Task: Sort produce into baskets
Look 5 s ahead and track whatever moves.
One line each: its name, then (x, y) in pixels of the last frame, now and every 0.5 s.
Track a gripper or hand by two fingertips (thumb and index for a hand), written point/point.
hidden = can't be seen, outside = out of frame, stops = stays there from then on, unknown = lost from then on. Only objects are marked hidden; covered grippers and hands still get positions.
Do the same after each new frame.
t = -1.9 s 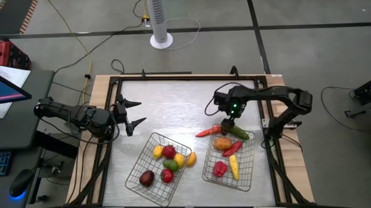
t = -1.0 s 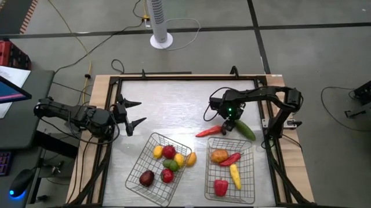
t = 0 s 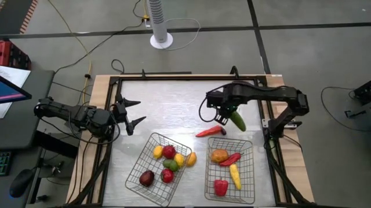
green cucumber: (236, 118) (232, 142) (225, 161) (223, 172) stops
orange carrot: (209, 132) (209, 132) (209, 132) (209, 132) (209, 132) (208, 129) (208, 128) (210, 122) (216, 134) (223, 145) (229, 149)
robot's right gripper: (226, 112)/(229, 106) (219, 135)/(223, 127) (216, 126)/(220, 117) (215, 129)/(218, 121) (212, 131)/(215, 119) (212, 134)/(214, 124) (213, 132)/(214, 123) (219, 123)/(220, 117) (223, 136)/(224, 130) (232, 147)/(235, 138) (225, 124)/(231, 116)

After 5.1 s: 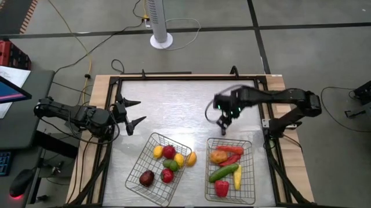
robot's right gripper: (225, 122)/(231, 115) (224, 130)/(230, 123) (222, 134)/(228, 128) (218, 132)/(223, 126) (217, 130)/(221, 124) (211, 128)/(215, 122) (217, 125)/(218, 123) (216, 125)/(217, 123) (219, 144)/(221, 139) (220, 154)/(223, 145) (230, 143)/(232, 137)

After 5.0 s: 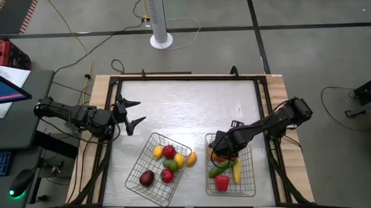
green cucumber: (223, 168) (224, 159) (224, 159) (224, 159) (224, 159) (224, 159) (224, 159) (226, 159) (228, 159) stops
yellow-orange mango: (191, 159) (191, 159) (191, 159) hidden (190, 161) hidden (202, 158) hidden hidden hidden hidden
wire basket: (230, 165) (231, 155) (231, 155) (231, 155) (231, 155) (231, 155) (231, 155) (233, 156) (235, 156) stops
wire basket: (159, 169) (159, 169) (159, 169) (158, 168) (158, 168) (161, 169) (166, 173) stops
robot's right gripper: (231, 142)/(232, 136) (224, 137)/(225, 131) (199, 163)/(200, 156) (187, 160)/(187, 154) (189, 166)/(187, 154) (193, 168)/(191, 156) (195, 164)/(193, 153) (192, 163)/(192, 152) (202, 161)/(201, 150) (203, 162)/(203, 151) (204, 164)/(204, 153)

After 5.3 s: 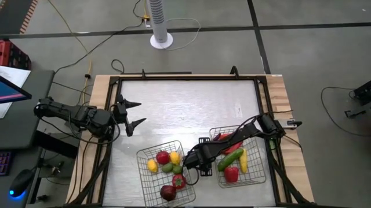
yellow-orange mango: hidden hidden (180, 161) (172, 164) (172, 163) (172, 163) (172, 163) (168, 157) (167, 154) stops
wire basket: (166, 175) (166, 175) (166, 175) (166, 175) (166, 175) (166, 175) (166, 175) (160, 168) (156, 165) stops
robot's left gripper: (141, 104)/(146, 118) (141, 104)/(146, 118) (141, 104)/(146, 118) (144, 108)/(147, 122) (153, 126)/(153, 140) (157, 130)/(157, 143) (151, 140)/(151, 153) (149, 130)/(150, 144) (148, 125)/(150, 138) (146, 120)/(148, 134) (138, 108)/(142, 119)
robot's right gripper: (205, 162)/(204, 153) (199, 155)/(199, 145) (179, 167)/(178, 156) (171, 167)/(170, 154) (182, 152)/(182, 139) (201, 142)/(204, 129) (208, 132)/(211, 120) (207, 133)/(210, 121) (211, 127)/(214, 115) (220, 118)/(222, 107) (226, 109)/(229, 100)

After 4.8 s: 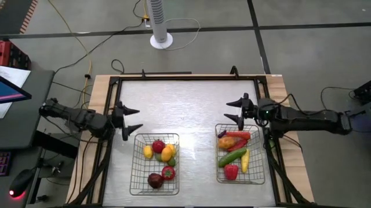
robot's left gripper: (140, 112)/(143, 125) (135, 104)/(140, 114) (143, 114)/(145, 125) (142, 110)/(145, 121) stops
robot's right gripper: (223, 114)/(226, 104) (229, 107)/(233, 98) (231, 111)/(233, 102) (232, 105)/(236, 98) stops

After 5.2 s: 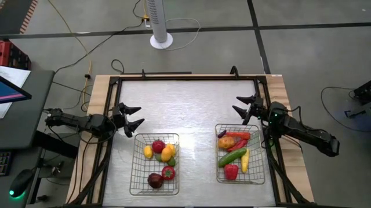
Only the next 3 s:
human hand: outside (2, 186)/(15, 172) (9, 185)/(23, 170) stops

